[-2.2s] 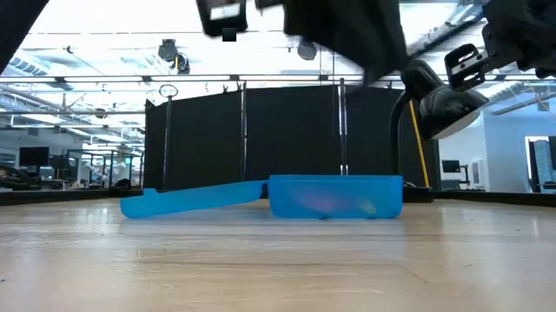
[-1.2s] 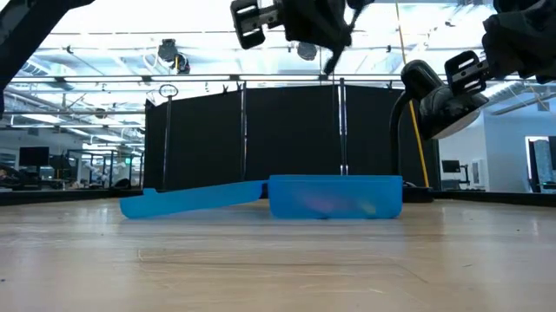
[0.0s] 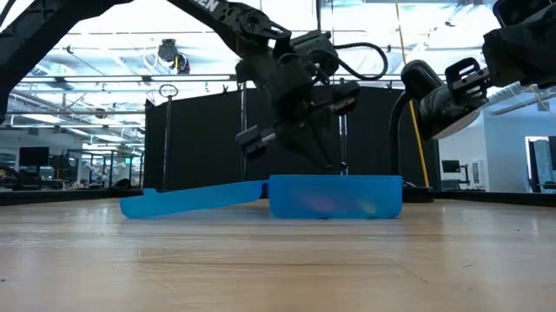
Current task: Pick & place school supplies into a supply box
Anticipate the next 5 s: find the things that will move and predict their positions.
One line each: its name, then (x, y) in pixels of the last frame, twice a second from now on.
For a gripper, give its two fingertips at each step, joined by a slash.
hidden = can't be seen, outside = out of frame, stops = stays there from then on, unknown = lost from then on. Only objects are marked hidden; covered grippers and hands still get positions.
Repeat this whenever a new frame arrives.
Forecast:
pink school supply item: (320, 204) (320, 204) (325, 204) (341, 204) (349, 205) stops
yellow school supply item: (367, 207) (367, 207) (371, 208) (378, 209) stops
left gripper: (328, 170)/(336, 167) (313, 191)/(321, 188) (316, 199)/(323, 197) (321, 197)/(334, 192) (306, 159)/(322, 153) (279, 97)/(296, 91) (209, 48)/(220, 43) (139, 16)/(144, 14) (118, 45)/(122, 43) (116, 60)/(119, 58) (106, 59)/(109, 58)
right gripper: outside outside outside outside outside outside outside (435, 92)/(433, 88) (423, 73)/(422, 70) (438, 62)/(436, 59) (459, 56)/(457, 54)

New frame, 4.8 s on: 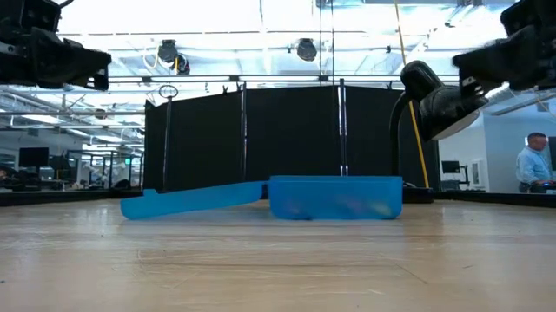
left gripper: (109, 59)/(111, 57) (103, 60)/(105, 58) (107, 61)/(109, 60) (111, 63)/(113, 61) (117, 69)/(118, 67) (123, 78)/(124, 75) (129, 87)/(129, 84) stops
right gripper: (453, 62)/(452, 59) (467, 49)/(465, 46) (455, 55)/(454, 52) (443, 62)/(442, 59) (437, 60)/(436, 58) (435, 54)/(434, 51) (433, 48)/(432, 45) stops

